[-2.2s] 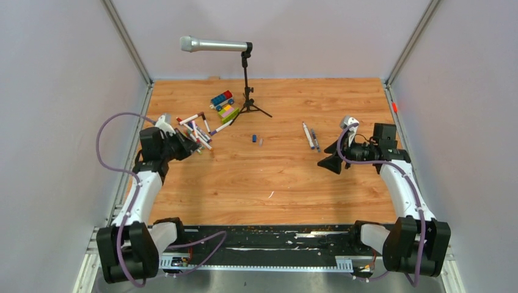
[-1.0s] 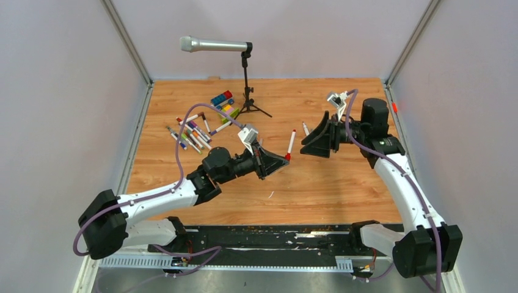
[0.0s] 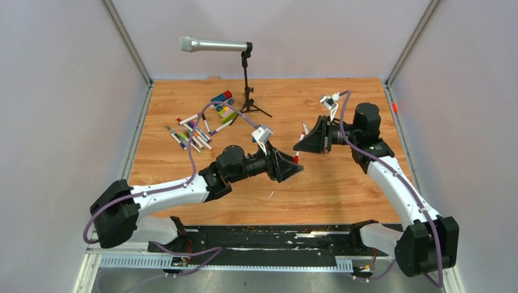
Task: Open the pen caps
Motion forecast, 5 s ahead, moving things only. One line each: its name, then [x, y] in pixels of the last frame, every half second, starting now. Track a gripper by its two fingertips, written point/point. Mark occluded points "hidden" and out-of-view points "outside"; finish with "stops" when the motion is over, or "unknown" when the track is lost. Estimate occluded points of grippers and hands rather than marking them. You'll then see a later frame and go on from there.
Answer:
white marker with red tip: [299, 146] [299, 145] [313, 91] [327, 119] [325, 129] [320, 135] [316, 141] stops
red pen cap: [296, 159] [297, 159] [284, 190] [274, 180] [268, 175] [263, 172] [260, 170] hidden hidden hidden hidden
robot's left gripper: [296, 160]/[303, 168] [301, 163]/[301, 163] [286, 194]/[286, 194] [276, 183]/[276, 183] [267, 178]/[267, 178] [263, 176]/[263, 176] [262, 174]/[262, 174] [261, 167]/[261, 167] [271, 151]/[271, 152] [268, 146]/[269, 147] [268, 143]/[270, 144]
robot's right gripper: [293, 147]/[294, 146] [294, 145]/[294, 145] [308, 90]/[309, 90] [324, 119]/[325, 119] [325, 132]/[326, 131] [322, 139]/[324, 139] [321, 140]/[325, 140] [319, 144]/[323, 142] [322, 150]/[329, 144] stops

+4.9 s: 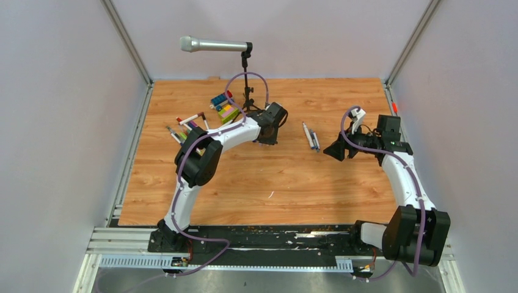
robot's left gripper: [268, 143]/[271, 143] [267, 144]/[271, 144] [266, 141]/[272, 142] [267, 141]/[270, 141] [267, 138]/[271, 139] [247, 138]/[254, 141] [215, 126]/[224, 129] [217, 125]/[221, 128] [218, 126]/[221, 128] [219, 128]/[221, 130] [219, 134]/[219, 134]

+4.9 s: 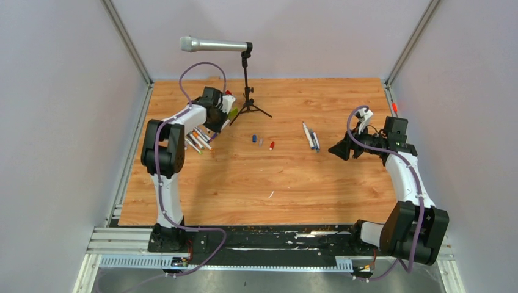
white marker with purple tip: [222, 128] [218, 129] [239, 139] [265, 146] [291, 152] [294, 154] [293, 155] [295, 155] [294, 148] [294, 142] [294, 137]
purple pen cap: [213, 137] [209, 141] [235, 156] [262, 164] [288, 171] [294, 173] [293, 175] [295, 174] [294, 167] [293, 161] [293, 155]
robot's left gripper: [219, 132]/[219, 132] [215, 134]/[215, 134] [238, 148]/[238, 148] [273, 158]/[273, 158] [291, 162]/[291, 162] [295, 164]/[295, 164] [296, 168]/[301, 172] [299, 175]/[300, 175] [299, 164]/[299, 164] [299, 156]/[299, 156] [298, 160]/[298, 160]
robot's right gripper: [329, 149]/[336, 143] [329, 149]/[336, 143] [323, 156]/[327, 147] [298, 162]/[299, 152] [289, 157]/[292, 154] [290, 153]/[290, 153] [289, 155]/[289, 154] [291, 153]/[291, 153] [287, 140]/[288, 140] [290, 130]/[290, 130] [293, 134]/[293, 133]

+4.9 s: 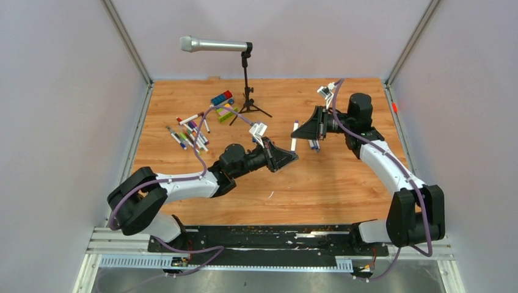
white marker with purple tip: [294, 136] [305, 124] [314, 117] [319, 125] [324, 135] [322, 142] stops
purple pen cap: [293, 155] [294, 188] [290, 206] hidden hidden hidden hidden hidden hidden hidden hidden
robot's left gripper: [298, 159]/[298, 159] [301, 166]/[301, 166] [292, 213]/[292, 213] [281, 187]/[281, 187] [268, 179]/[268, 179] [262, 177]/[262, 177] [264, 170]/[264, 170] [280, 160]/[281, 161] [283, 155]/[284, 156] [277, 150]/[280, 151] [274, 149]/[278, 151]
robot's right gripper: [292, 132]/[293, 132] [296, 133]/[296, 133] [310, 110]/[311, 110] [326, 126]/[327, 125] [327, 132]/[328, 131] [322, 140]/[325, 140] [323, 139]/[328, 139] [324, 147]/[331, 143] stops

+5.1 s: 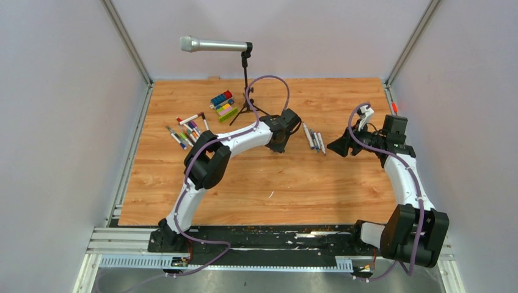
robot's left gripper: [274, 149]/[278, 151] [264, 145]/[269, 147] [221, 143]/[238, 146] [185, 143]/[204, 137] [182, 148]/[195, 141] [177, 149]/[184, 145] [179, 148]/[185, 144] [180, 148]/[185, 146] [178, 150]/[183, 148] [178, 150]/[180, 149] [174, 151]/[175, 150]

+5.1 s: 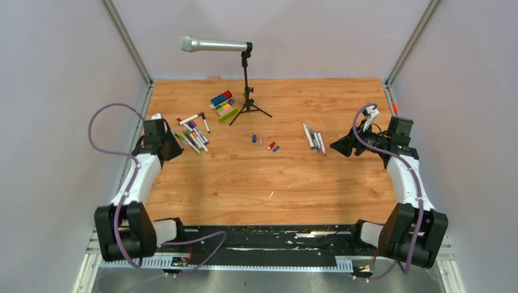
white marker with blue tip: hidden [221, 135] [266, 146] [294, 150] [301, 152] [303, 151] [303, 151] [315, 135] [336, 112] [337, 131] [334, 142]
blue pen cap: hidden [222, 149] [263, 159] [289, 163] [296, 166] [299, 165] [299, 165] [297, 169] [288, 175] [274, 168] [265, 164]
robot's left gripper: [179, 152]/[180, 151] [222, 152]/[223, 152] [265, 165]/[266, 165] [290, 167]/[291, 167] [296, 169]/[297, 170] [299, 169]/[300, 170] [300, 166]/[304, 170] [305, 166]/[305, 166] [290, 185]/[290, 185] [277, 169]/[277, 169] [267, 168]/[267, 168]
robot's right gripper: [331, 144]/[338, 140] [327, 151]/[332, 144] [317, 167]/[319, 153] [306, 158]/[308, 149] [299, 156]/[300, 154] [297, 152]/[298, 152] [297, 153]/[297, 153] [302, 145]/[302, 144] [330, 111]/[330, 111] [335, 136]/[336, 136] [332, 143]/[333, 143]

